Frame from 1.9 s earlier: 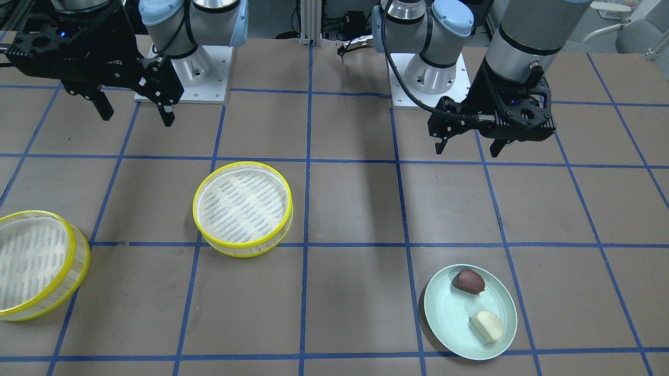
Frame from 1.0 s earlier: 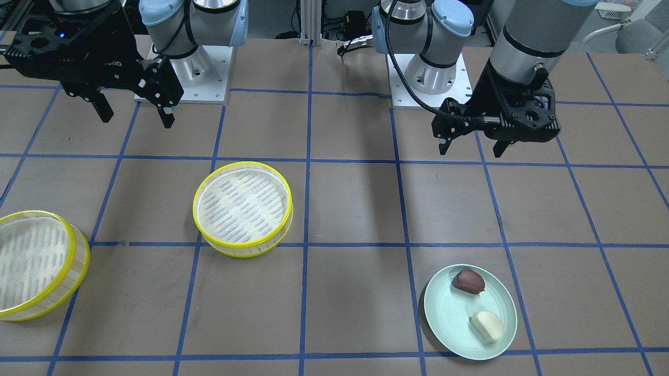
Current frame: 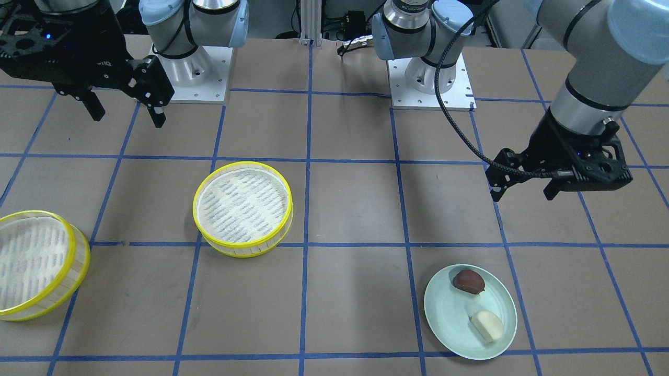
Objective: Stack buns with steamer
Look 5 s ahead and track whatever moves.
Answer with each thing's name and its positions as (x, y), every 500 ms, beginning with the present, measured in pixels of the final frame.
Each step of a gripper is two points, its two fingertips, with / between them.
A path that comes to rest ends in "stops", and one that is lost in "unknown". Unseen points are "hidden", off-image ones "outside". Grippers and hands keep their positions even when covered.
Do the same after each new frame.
white bun: (487, 326) (487, 326) (487, 326) (487, 326) (486, 324) (475, 313) (467, 304) hidden hidden hidden hidden
yellow-rimmed steamer tray: (33, 265) (33, 265) (33, 265) (33, 265) (33, 264) (33, 252) (37, 236) (54, 210) (71, 184) (118, 186) (151, 188)
robot's left gripper: (542, 198)/(494, 200) (546, 254)/(501, 262) (534, 295)/(494, 306) (519, 321)/(483, 333) (504, 329)/(479, 338) (488, 326)/(482, 329) (443, 303)/(439, 305) (317, 250)/(313, 251) (274, 207)/(271, 208) (276, 200)/(262, 201) (288, 196)/(249, 200)
robot's right gripper: (159, 126)/(103, 120) (93, 155)/(34, 150) (5, 195)/outside outside outside outside outside outside (16, 186)/(11, 186) (68, 181)/(63, 181) (106, 181)/(102, 181)

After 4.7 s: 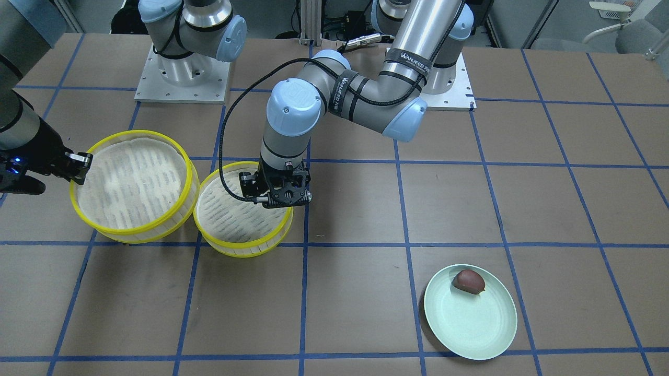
brown bun: (468, 281) (468, 281) (468, 281) (468, 281) (468, 281) (468, 281) (468, 281) (469, 282) (479, 289) (481, 292) (450, 278)
yellow-rimmed steamer tray: (135, 187) (160, 189) (186, 190) (207, 192) (224, 193) (240, 194) stops
robot's left gripper: (281, 198)/(256, 201) (286, 195)/(248, 199) (303, 205)/(261, 206) (394, 242)/(350, 241) (469, 269)/(428, 268) (502, 296)/(461, 289) (494, 298)/(455, 290) (487, 288)/(449, 281) (478, 291)/(462, 289) (491, 297)/(481, 297) (489, 285)/(482, 286)
robot's right gripper: (83, 181)/(79, 181) (114, 181)/(110, 181) (132, 181)/(128, 181) (171, 186)/(167, 185) (188, 189)/(184, 189) (194, 189)/(190, 188) (195, 189)/(191, 189) (190, 193)/(186, 193) (190, 194)/(186, 194) (188, 193)/(183, 193) (194, 195)/(171, 195)

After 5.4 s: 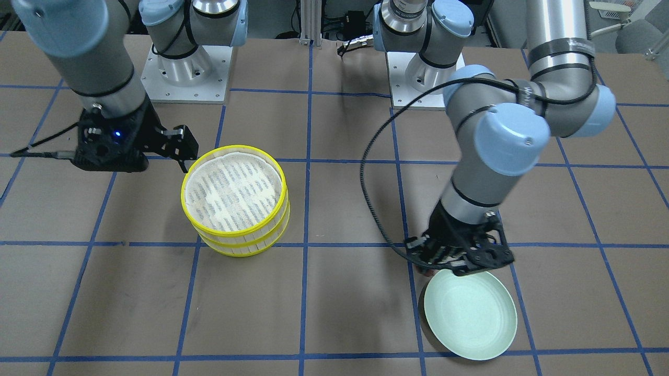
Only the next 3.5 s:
brown bun: (428, 267) (354, 230) (280, 192) (263, 197) (260, 206) stops
robot's left gripper: (432, 268)/(425, 270) (308, 219)/(301, 221) (265, 188)/(259, 189) (270, 172)/(241, 177) (291, 182)/(248, 181) (377, 200)/(329, 196) (465, 175)/(416, 178) (473, 145)/(425, 148)
robot's right gripper: (186, 169)/(135, 168) (165, 117)/(105, 114) (165, 111)/(106, 107) stops

